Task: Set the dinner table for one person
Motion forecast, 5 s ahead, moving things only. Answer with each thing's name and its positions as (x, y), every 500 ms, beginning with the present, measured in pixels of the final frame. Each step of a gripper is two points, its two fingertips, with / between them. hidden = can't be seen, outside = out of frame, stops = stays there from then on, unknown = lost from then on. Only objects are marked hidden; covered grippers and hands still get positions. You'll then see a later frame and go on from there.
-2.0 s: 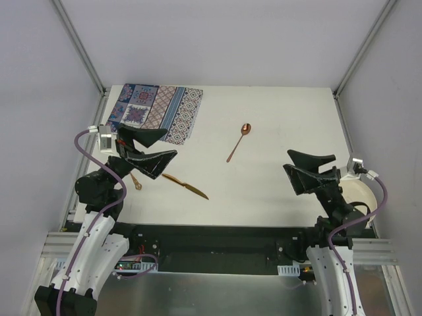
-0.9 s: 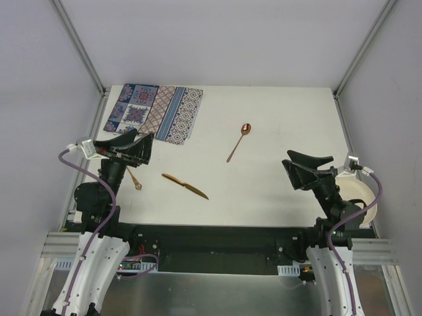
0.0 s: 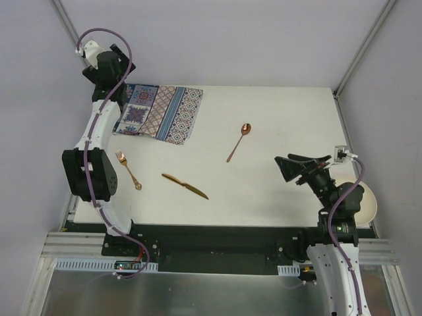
robot's left gripper: (103, 76)/(121, 61) (104, 121)/(106, 101) (103, 123)/(105, 103) (96, 122)/(105, 104) (102, 132)/(112, 115) (103, 130)/(112, 113) (105, 128)/(111, 116) (110, 124)/(111, 124) (108, 127)/(114, 118) (122, 98)/(135, 90) (171, 95)/(186, 95)
robot's right gripper: (276, 156)/(289, 154) (276, 157)/(291, 156) (277, 157)/(293, 157) (278, 157)/(294, 157) (279, 156)/(295, 156) (280, 156)/(297, 157) (281, 155)/(298, 157) (282, 153)/(299, 156) (280, 152)/(297, 158) (272, 147)/(289, 154) (257, 125)/(272, 131)

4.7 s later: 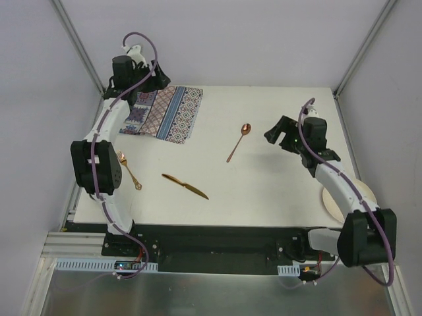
copper spoon: (240, 141) (240, 141) (240, 141) (240, 141) (238, 142) (237, 143) (237, 143) (238, 144) (247, 146) (268, 151) (291, 156)
robot's left gripper: (153, 82)/(168, 79) (181, 103)/(195, 105) (182, 102)/(196, 105) (182, 102)/(197, 106) (182, 102)/(197, 106) (183, 102)/(197, 106) (183, 103)/(197, 107) (182, 105)/(197, 109) (183, 106)/(197, 110) (183, 109)/(197, 113) (185, 109)/(199, 114)
robot's right gripper: (266, 134)/(282, 141) (250, 125)/(264, 131) (244, 120)/(257, 126) (243, 123)/(251, 127) (244, 128)/(247, 130) (246, 131)/(246, 131) (246, 132)/(246, 132) (247, 132)/(247, 132) (257, 136)/(257, 136) (283, 141)/(283, 141) (312, 145)/(312, 145)

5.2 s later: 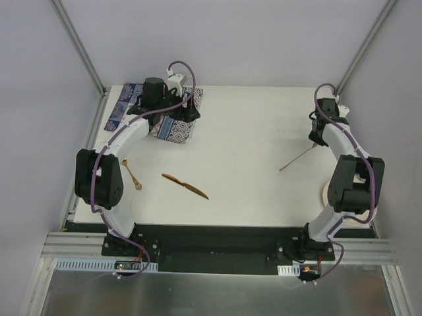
copper spoon: (301, 154) (316, 147) (316, 148) (314, 149) stops
robot's right gripper: (321, 142)/(321, 142) (334, 134)/(334, 134) (334, 137)/(334, 137) (331, 137)/(331, 137) (330, 140)/(330, 140) (329, 140)/(329, 140) (329, 139)/(329, 139) (327, 139)/(328, 140) (325, 140)/(327, 141) (320, 144)/(325, 145) (307, 148)/(312, 150)

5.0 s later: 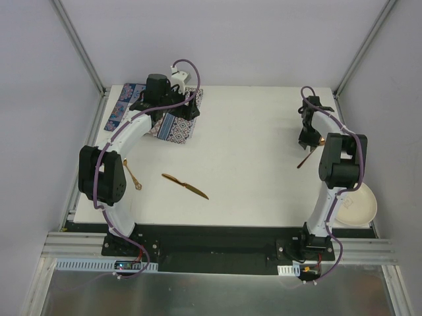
copper spoon: (313, 151) (313, 151) (315, 153) (320, 155) (322, 156) hidden (323, 156) stops
robot's left gripper: (186, 107)/(200, 113) (185, 106)/(199, 112) (185, 106)/(199, 113) (185, 106)/(199, 113) (184, 107)/(199, 114) (179, 111)/(195, 115) (167, 160)/(180, 152) (167, 183)/(177, 170) (168, 186)/(177, 171) (171, 183)/(180, 169) (173, 181)/(180, 170)
robot's right gripper: (307, 148)/(312, 150) (309, 155)/(313, 157) (311, 159)/(314, 160) (318, 164)/(319, 164) (318, 161)/(322, 163) (276, 141)/(285, 142) (253, 151)/(262, 153) (252, 153)/(261, 154) (253, 154)/(262, 156) (254, 155)/(263, 156) (256, 156)/(265, 158)

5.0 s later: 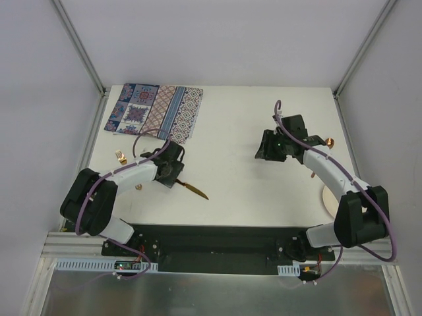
gold knife: (186, 186) (189, 185) (191, 183) (192, 180) (192, 179) (193, 179) (193, 179) (193, 179) (193, 179) (193, 179) (195, 175)
robot's left gripper: (174, 181)/(180, 171) (178, 181)/(181, 175) (181, 179)/(182, 178) (181, 173)/(182, 173) (178, 175)/(180, 173) (180, 171)/(185, 167) (181, 171)/(186, 167) (180, 172)/(188, 166) (180, 174)/(186, 168) (182, 173)/(184, 171) (185, 170)/(186, 170)
robot's right gripper: (256, 156)/(265, 158) (260, 153)/(268, 154) (267, 152)/(275, 154) (267, 152)/(275, 154) (267, 151)/(275, 154) (267, 152)/(275, 155) (267, 152)/(275, 155) (267, 153)/(275, 156) (268, 154)/(276, 156) (271, 152)/(279, 155) (275, 150)/(282, 153)

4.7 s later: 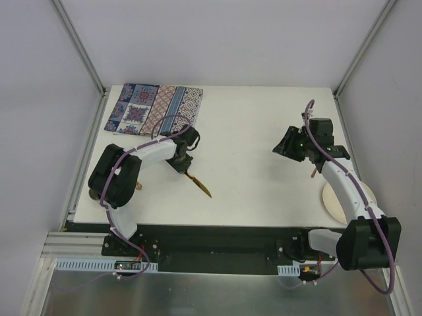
gold knife: (193, 178) (197, 171) (200, 164) (199, 161) (200, 161) (209, 165) (218, 169) stops
robot's left gripper: (184, 172)/(185, 171) (190, 165)/(191, 164) (203, 155)/(204, 155) (206, 153)/(206, 154) (215, 155)/(215, 156) (228, 166)/(228, 167) (233, 171)/(233, 174) (233, 169)/(233, 177) (219, 147)/(227, 156) (206, 160)/(212, 156) (230, 160)/(235, 153)
robot's right gripper: (274, 150)/(282, 153) (275, 149)/(282, 152) (274, 148)/(281, 151) (273, 147)/(281, 150) (275, 140)/(282, 144) (281, 134)/(289, 137) (283, 131)/(291, 135) (285, 131)/(293, 135) (285, 132)/(293, 135) (282, 135)/(289, 138) (281, 137)/(288, 141)

